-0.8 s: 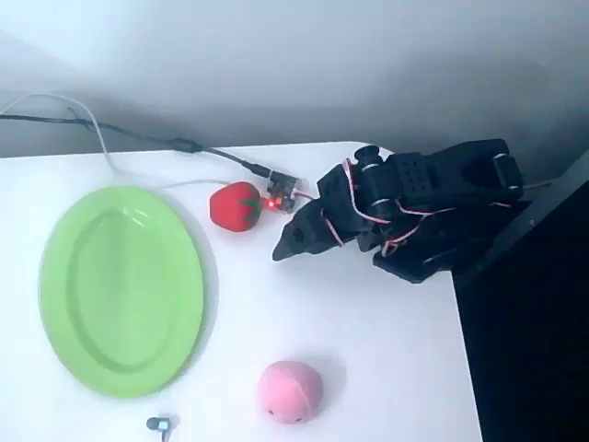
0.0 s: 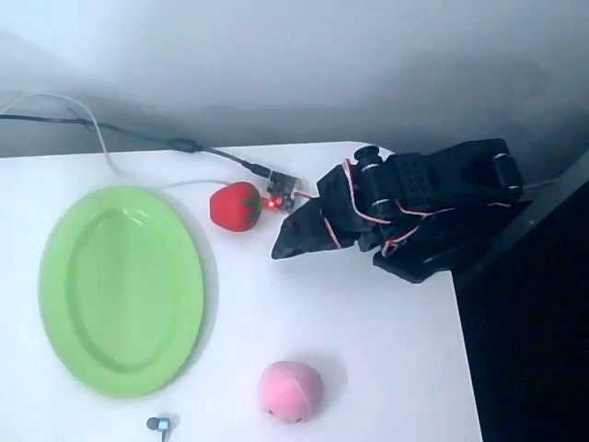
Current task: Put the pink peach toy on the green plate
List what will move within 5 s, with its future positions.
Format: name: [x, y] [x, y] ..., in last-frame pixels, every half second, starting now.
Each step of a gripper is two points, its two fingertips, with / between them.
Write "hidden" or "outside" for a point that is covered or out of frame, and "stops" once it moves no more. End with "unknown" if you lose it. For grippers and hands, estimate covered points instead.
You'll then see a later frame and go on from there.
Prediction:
pink peach toy: [291, 392] [291, 392] [291, 392] [291, 392] [291, 392] [291, 392] [291, 392] [293, 394] [227, 342] [173, 303] [137, 278]
gripper: [249, 249]/[249, 249] [230, 270]/[236, 271] [241, 340]/[291, 344] [255, 410]/[306, 406] outside/[330, 436] outside outside outside [174, 375]/[186, 374] [83, 333]/[94, 335] [64, 272]/[74, 274]

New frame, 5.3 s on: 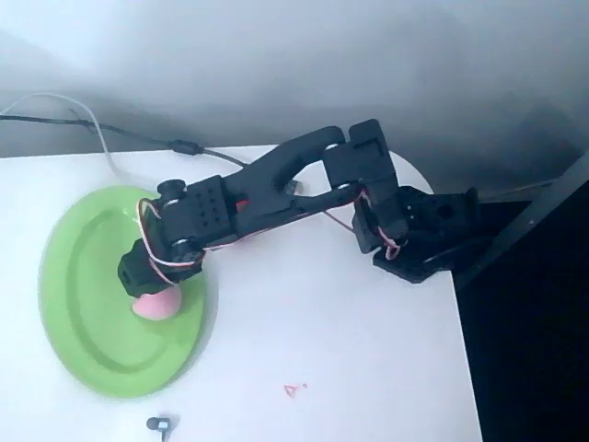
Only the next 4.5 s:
gripper: [86, 290]/[96, 292] [73, 292]/[106, 298] [65, 284]/[139, 299] [83, 241]/[149, 277] [146, 251]/[146, 251] [208, 229]/[208, 229] [250, 212]/[250, 212] [253, 220]/[253, 220] [262, 235]/[262, 235] [267, 240]/[267, 240]

